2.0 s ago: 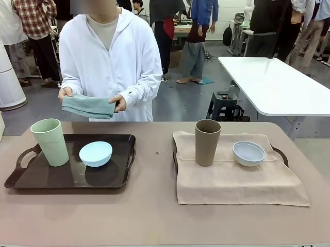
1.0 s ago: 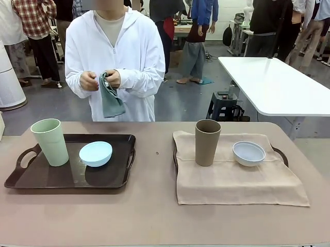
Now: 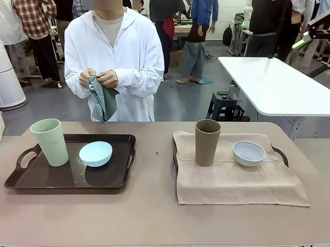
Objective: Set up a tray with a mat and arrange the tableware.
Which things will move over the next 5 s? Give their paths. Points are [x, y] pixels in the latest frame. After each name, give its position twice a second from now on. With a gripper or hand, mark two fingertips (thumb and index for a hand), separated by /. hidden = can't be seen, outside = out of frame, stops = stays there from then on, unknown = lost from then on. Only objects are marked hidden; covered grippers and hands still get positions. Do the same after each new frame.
teal cloth mat: [103, 99] [103, 99] [104, 100] [105, 99] [106, 98] [105, 98] [99, 93] [92, 94] [91, 88] [92, 86] [92, 84]
hand on the left: [95, 73]/[91, 79] [96, 74]/[91, 80] [97, 75]/[92, 81] [96, 75]/[91, 81] [98, 76]/[94, 81] [93, 75]/[87, 79] [69, 73]/[64, 75] [53, 62]/[47, 63] [69, 45]/[69, 49] [85, 46]/[83, 49] [92, 52]/[88, 54]
hand on the right: [98, 75]/[97, 79] [99, 76]/[98, 80] [100, 77]/[100, 82] [105, 76]/[104, 81] [107, 77]/[106, 82] [112, 78]/[112, 83] [133, 82]/[132, 88] [143, 95]/[140, 100] [130, 104]/[128, 109] [109, 83]/[106, 89] [96, 64]/[95, 70]
robot's left gripper: outside outside outside outside outside outside outside/[4, 92] [10, 120]/[32, 103] [5, 120]/[26, 107] [8, 120]/[30, 106] [10, 134]/[30, 121]
robot's right gripper: [311, 77]/[295, 52] [304, 77]/[287, 52] [220, 87]/[196, 70] [174, 92]/[150, 82] [145, 110]/[122, 103] [134, 118]/[111, 111] [135, 120]/[113, 115] [126, 145]/[103, 143] [125, 148]/[103, 145] [125, 148]/[103, 146] [121, 153]/[99, 150]

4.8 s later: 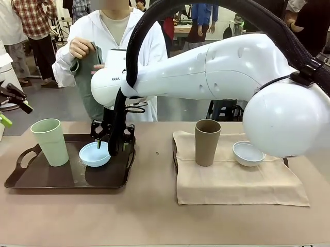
teal cloth mat: [92, 86] [92, 82] [96, 84] [102, 86] [102, 86] [103, 87] [103, 88] [99, 86] [104, 90] [104, 91] [101, 89]
hand on the left: [94, 49]/[89, 50] [90, 58]/[86, 60] [92, 59]/[88, 63] [96, 59]/[90, 64] [94, 59]/[89, 62] [96, 60]/[88, 63] [94, 64]/[87, 67] [84, 60]/[76, 64] [92, 67]/[88, 71] [89, 66]/[84, 70] [81, 60]/[75, 62]
hand on the right: [94, 66]/[92, 73] [98, 61]/[99, 65] [96, 63]/[99, 66] [93, 65]/[97, 68] [95, 64]/[100, 66] [96, 65]/[101, 67] [102, 66]/[106, 69] [105, 65]/[108, 69] [106, 67]/[110, 71] [110, 67]/[114, 72] [121, 65]/[123, 71]
robot's left gripper: [11, 127]/[31, 114] [11, 130]/[29, 117] [19, 126]/[35, 114] [27, 134]/[41, 122] [31, 138]/[46, 125] [33, 144]/[49, 131] [39, 148]/[54, 134] [44, 153]/[60, 139] [56, 151]/[58, 149] [53, 152]/[58, 147] [47, 155]/[60, 143]
robot's right gripper: [122, 150]/[100, 147] [121, 156]/[99, 154] [120, 158]/[99, 156] [118, 157]/[96, 154] [116, 156]/[94, 153] [115, 156]/[93, 153] [115, 156]/[93, 154] [115, 156]/[94, 154] [106, 157]/[104, 157] [106, 157]/[102, 157] [106, 156]/[105, 156]

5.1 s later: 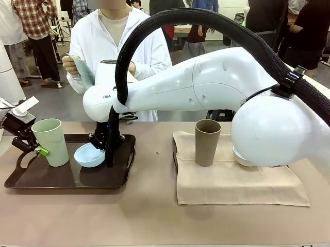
light green cup: [51, 142] [22, 112] [5, 83] [6, 85] [7, 88] [8, 89] [8, 89] [8, 89] [8, 89] [8, 89] [35, 119]
light blue bowl: [91, 155] [92, 132] [85, 112] [85, 112] [85, 113] [85, 113] [85, 113] [85, 113] [85, 113] [85, 113] [97, 129]
teal cloth mat: [100, 89] [97, 91] [97, 79] [86, 104] [75, 130] [70, 155] [70, 168] stops
hand on the left: [79, 58]/[74, 61] [57, 54]/[52, 58] [39, 30]/[46, 38] [26, 74]/[31, 83] [14, 117]/[16, 128] [5, 150]/[4, 158] [19, 144]/[12, 154] [53, 128]/[42, 137] [63, 123]/[53, 127] outside outside
hand on the right: [124, 65]/[125, 70] [143, 74]/[140, 78] [147, 47]/[143, 53] [140, 85]/[136, 92] [132, 124]/[128, 130] [125, 157]/[125, 165] [131, 150]/[134, 160] [131, 132]/[138, 135] [140, 122]/[141, 127] [162, 123]/[166, 128] outside
robot's left gripper: [47, 155]/[60, 143] [16, 126]/[34, 113] outside/[14, 85] outside/[18, 91] outside/[18, 90] outside/[18, 90] outside/[18, 90] outside/[18, 90] outside/[18, 90] outside/[19, 92] [32, 134]/[49, 122]
robot's right gripper: [107, 156]/[106, 156] [111, 133]/[110, 133] [107, 116]/[105, 116] [107, 117]/[105, 117] [107, 117]/[105, 117] [107, 117]/[105, 117] [107, 117]/[105, 117] [107, 117]/[105, 117] [107, 117]/[105, 117] [107, 117]/[106, 117] [116, 134]/[114, 134]

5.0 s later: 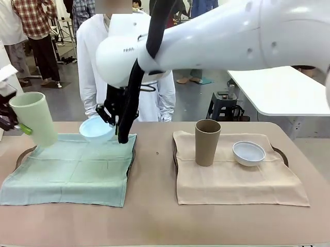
light green cup: [35, 119] [51, 127] [59, 133] [62, 136] [63, 139] stops
light blue bowl: [97, 129] [100, 144] [103, 146] [106, 148] [109, 152] stops
robot's left gripper: [32, 134]/[49, 122] [49, 141]/[62, 129] [57, 145]/[69, 132] [59, 151]/[71, 138] [59, 154]/[72, 140] [53, 156]/[68, 141] [38, 153]/[54, 138] [22, 132]/[31, 121] [22, 130]/[20, 120] [40, 116]/[28, 108] [40, 120]/[28, 112]
robot's right gripper: [116, 134]/[114, 134] [116, 150]/[115, 149] [119, 149]/[118, 149] [123, 154]/[122, 153] [134, 154]/[112, 151] [131, 149]/[114, 146] [139, 141]/[118, 138] [156, 133]/[132, 134] [163, 124]/[137, 125] [167, 122]/[141, 123] [166, 121]/[140, 122]

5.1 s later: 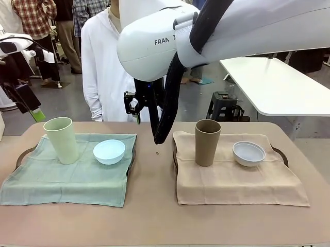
robot's left gripper: [39, 120]/[28, 112] [39, 120]/[27, 112] [39, 120]/[27, 112] [37, 119]/[23, 112] [5, 115]/outside [1, 115]/outside outside outside outside outside outside
robot's right gripper: [165, 121]/[140, 122] [165, 121]/[140, 122] [165, 121]/[140, 122] [172, 119]/[147, 119] [241, 125]/[211, 118] [252, 130]/[222, 123] [290, 122]/[260, 114] [314, 123]/[285, 116] outside/[316, 102] outside outside

